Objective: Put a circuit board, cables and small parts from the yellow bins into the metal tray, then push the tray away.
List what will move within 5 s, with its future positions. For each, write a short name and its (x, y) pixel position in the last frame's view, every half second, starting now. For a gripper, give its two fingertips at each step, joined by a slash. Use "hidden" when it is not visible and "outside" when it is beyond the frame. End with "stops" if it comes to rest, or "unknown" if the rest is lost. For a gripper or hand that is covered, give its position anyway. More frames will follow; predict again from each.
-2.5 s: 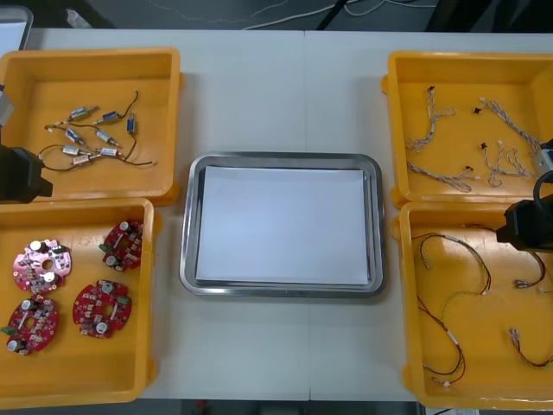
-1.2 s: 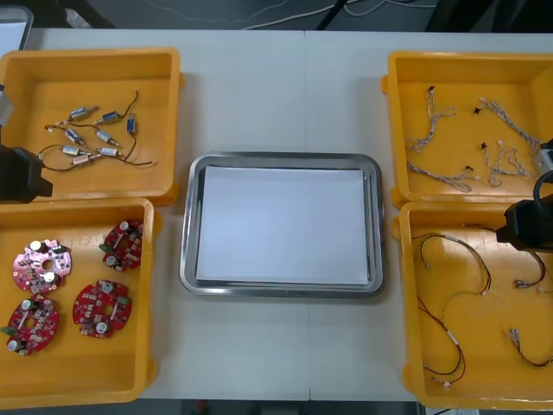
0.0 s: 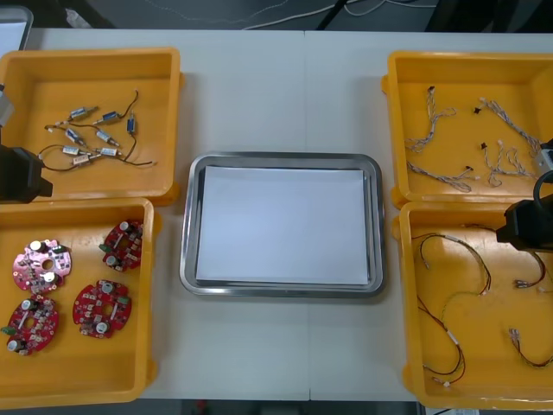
robot's left gripper: (48, 191)/(15, 192) (48, 191)/(15, 192) (48, 191)/(15, 192) (49, 193)/(16, 195) (56, 205)/(24, 207) (42, 222)/(11, 226) (13, 248)/outside (10, 263)/outside outside outside outside
robot's right gripper: (499, 238)/(531, 241) (499, 238)/(531, 241) (499, 238)/(531, 241) (499, 240)/(531, 242) (503, 255)/(535, 256) (519, 285)/(549, 280) (521, 310)/(550, 305) (529, 325)/outside (516, 329)/(546, 325) (506, 330)/(536, 327) (501, 336)/(530, 333)

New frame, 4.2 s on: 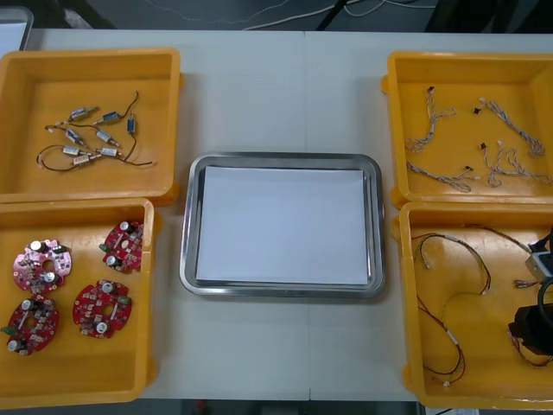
red, black and yellow wire harness: (537, 342) (537, 342) hidden hidden hidden hidden hidden (510, 305) (507, 306) stops
robot's left gripper: outside outside outside outside outside (5, 308)/outside (4, 314)/outside (4, 316)/outside (6, 307)/outside (7, 316)/outside (18, 320)/outside
robot's right gripper: (512, 330)/(542, 326) (505, 334)/(535, 330) (501, 338)/(530, 335) (501, 340)/(530, 336) (504, 341)/(518, 339) (506, 333)/(508, 333) (502, 299)/(503, 298) (473, 293)/(475, 292) (464, 290)/(472, 290) (470, 290)/(499, 293) (487, 280)/(515, 299)

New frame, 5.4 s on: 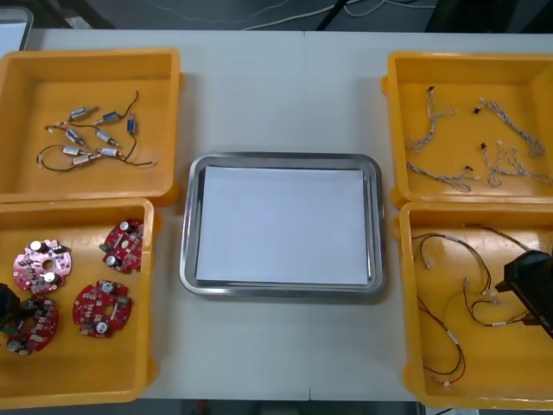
round red circuit board: (32, 325) (32, 326) (30, 329) (23, 331) (21, 310) (34, 284) (54, 263) (90, 251) (131, 247) (180, 241) (211, 235)
red, black and yellow wire harness: (505, 306) (505, 306) (505, 306) (505, 306) (505, 307) (505, 311) (507, 296) (510, 267) (501, 251) (481, 233) (480, 233)
robot's left gripper: (23, 317)/outside (14, 321)/(7, 329) (10, 324)/(7, 327) outside outside (12, 270)/(8, 272) (35, 245)/(31, 247) (74, 229)/(70, 231) (115, 224)/(111, 225) (163, 218)/(159, 219) (192, 205)/(189, 206)
robot's right gripper: (498, 288)/(521, 316) (504, 302)/(523, 332) (506, 306)/(524, 336) (493, 313)/(510, 341) (493, 319)/(502, 334) (498, 328)/(498, 329) (517, 317)/(517, 318) (528, 278)/(529, 279) (528, 261)/(530, 262) (504, 242)/(506, 242) (500, 245)/(501, 245)

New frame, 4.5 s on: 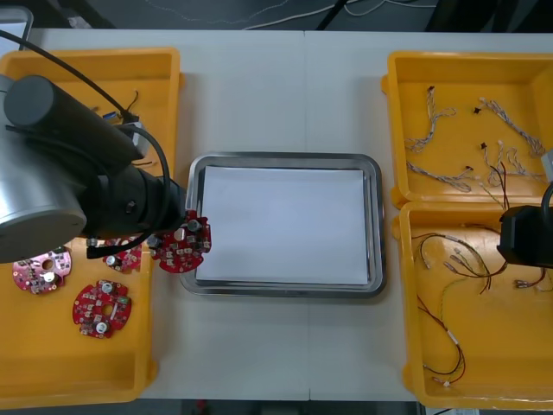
round red circuit board: (180, 241) (211, 235) (236, 232) (233, 241) (230, 242) (234, 243) (237, 245) stops
red, black and yellow wire harness: (481, 233) (480, 233) (479, 233) (479, 233) (479, 233) (479, 233) (479, 233) (479, 233) (483, 228) (462, 217) (426, 222)
robot's left gripper: (163, 218)/(159, 219) (192, 205)/(189, 206) (222, 211)/(219, 211) (219, 221)/(215, 221) (217, 222)/(213, 222) (225, 226)/(222, 226) (226, 228)/(223, 228) (231, 225)/(218, 227) (237, 224)/(209, 227) (218, 209)/(187, 214) (158, 167)/(125, 174)
robot's right gripper: (504, 242)/(506, 242) (500, 245)/(501, 245) (501, 240)/(502, 240) (501, 240)/(503, 240) (502, 240)/(503, 240) (502, 240)/(503, 240) (502, 240)/(503, 240) (502, 240)/(503, 239) (506, 237)/(507, 237) (488, 223)/(489, 223) (425, 234)/(426, 233)

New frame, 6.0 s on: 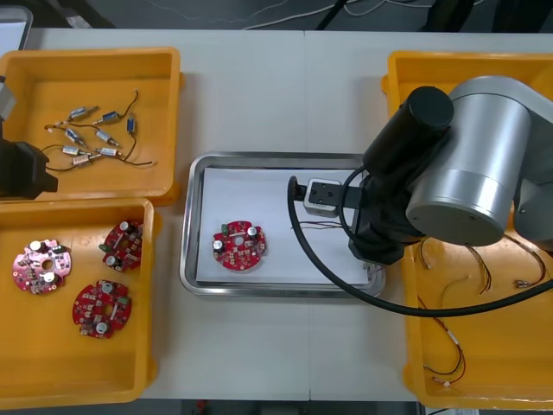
red, black and yellow wire harness: (350, 239) (334, 250) (318, 261) (310, 263) stops
robot's left gripper: (55, 184)/(21, 185) (48, 199)/(14, 202) (54, 183)/(25, 190) (58, 153)/(29, 162) (73, 135)/(41, 141) (75, 129)/(44, 134) (74, 131)/(45, 139) (69, 134)/(42, 125) (59, 158)/(33, 150) (51, 157)/(24, 148) (44, 154)/(20, 147)
robot's right gripper: (362, 233)/(363, 232) (331, 240)/(331, 239) (324, 258)/(324, 257) (316, 270)/(313, 243) (328, 256)/(327, 228) (353, 216)/(364, 189) (387, 196)/(410, 175) (458, 195)/(489, 184) (494, 185)/(527, 178) (498, 172)/(530, 169) (470, 158)/(498, 148)

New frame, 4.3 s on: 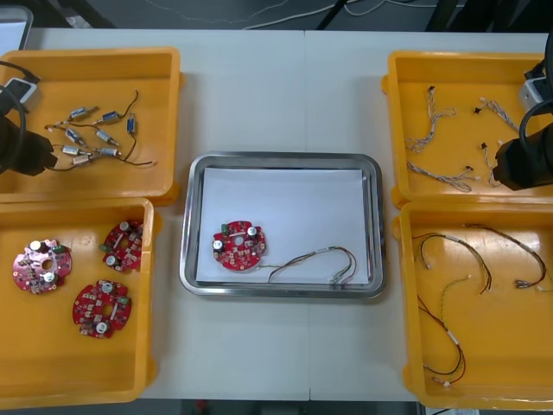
small metal solenoid with wire: (73, 162) (73, 162) (73, 162) (74, 162) (74, 179) (75, 184) (77, 179) (74, 172) (77, 171) (80, 177) (80, 178)
robot's left gripper: (53, 161)/(27, 153) (45, 153)/(21, 146) (47, 157)/(24, 150) (50, 160)/(49, 160) (51, 185)/(50, 185) (48, 184)/(47, 184) (50, 168)/(49, 168) (44, 159)/(43, 159) (55, 158)/(27, 151) (61, 167)/(34, 160) (63, 158)/(35, 150)
robot's right gripper: (497, 176)/(531, 170) (485, 159)/(516, 154) (456, 167)/(480, 153) (453, 180)/(476, 168) (455, 180)/(478, 171) (450, 183)/(474, 176) (458, 181)/(458, 181) (460, 174)/(461, 174) (452, 171)/(475, 161) (442, 179)/(463, 167) (436, 180)/(456, 167)

